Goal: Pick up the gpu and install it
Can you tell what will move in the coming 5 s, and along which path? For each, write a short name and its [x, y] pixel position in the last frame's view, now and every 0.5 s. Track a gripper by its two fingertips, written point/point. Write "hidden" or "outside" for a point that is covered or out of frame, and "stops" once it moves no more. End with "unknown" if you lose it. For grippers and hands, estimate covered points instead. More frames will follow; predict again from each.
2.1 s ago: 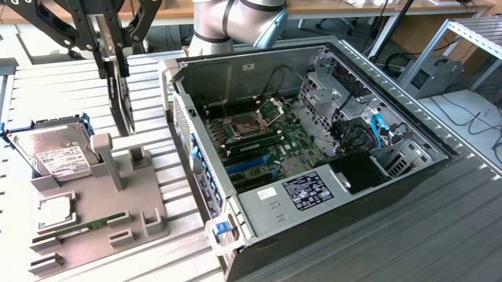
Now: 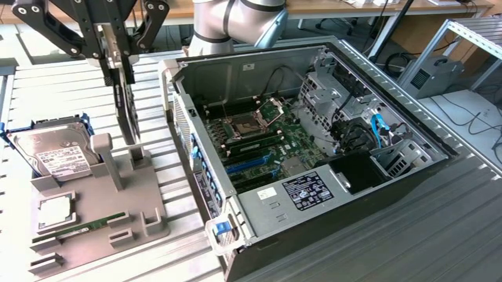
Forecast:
graphics card with black fan: [123, 94] [128, 95] [133, 96] [138, 97] [143, 98] [151, 99] [162, 100] [172, 101] [182, 102] [190, 103] [198, 104]
gripper: [129, 80]/[114, 82] [131, 82]/[116, 83] [135, 83]/[120, 85] [139, 84]/[125, 86] [146, 85]/[132, 87] [158, 86]/[144, 87] [168, 86]/[155, 88] [177, 87]/[165, 88] [185, 87]/[173, 89] [192, 88]/[180, 90] [198, 90]/[186, 91]

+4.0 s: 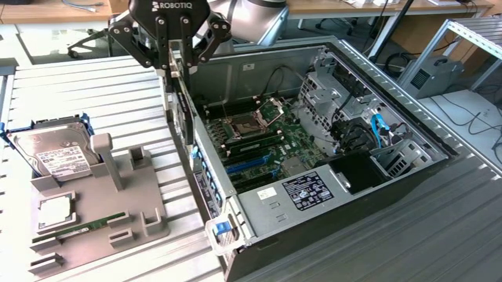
graphics card with black fan: [182, 102] [190, 103] [198, 104] [205, 105] [209, 107] [213, 109] [217, 111] [220, 113] [223, 116] [226, 117] [228, 119]
gripper: [185, 87]/[173, 89] [192, 88]/[180, 90] [198, 90]/[186, 91] [205, 91]/[194, 93] [210, 93]/[199, 94] [214, 95]/[204, 97] [218, 98]/[208, 99] [221, 100]/[211, 102] [224, 104]/[214, 105] [227, 106]/[217, 107] [229, 108]/[219, 110]

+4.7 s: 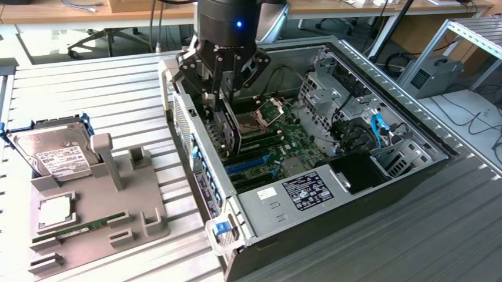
graphics card with black fan: [227, 118] [229, 120] [231, 122] [235, 122] [240, 121] [245, 120] [249, 119] [253, 118] [257, 117] [260, 116] [265, 115]
gripper: [227, 107]/[217, 108] [229, 109]/[220, 110] [232, 111]/[222, 112] [235, 112]/[225, 114] [240, 112]/[231, 113] [244, 111]/[235, 113] [248, 111]/[239, 112] [252, 110]/[244, 112] [256, 110]/[247, 111] [260, 109]/[251, 110] [264, 108]/[256, 109]

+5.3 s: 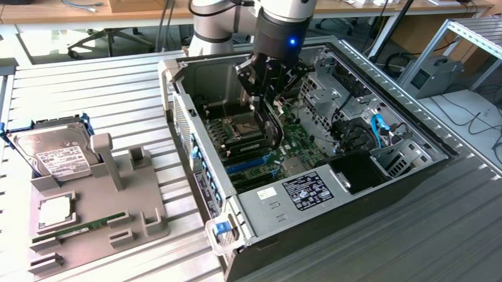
graphics card with black fan: [267, 114] [271, 113] [275, 112] [278, 110] [282, 110] [285, 109] [286, 109] [287, 109] [288, 108] stops
gripper: [267, 107]/[259, 108] [271, 106]/[263, 107] [275, 105]/[267, 106] [279, 104]/[271, 105] [282, 103]/[275, 104] [286, 102]/[279, 103] [287, 102]/[280, 103] [287, 103]/[279, 104] [288, 103]/[281, 104] [291, 102]/[284, 104] [293, 102]/[286, 104]

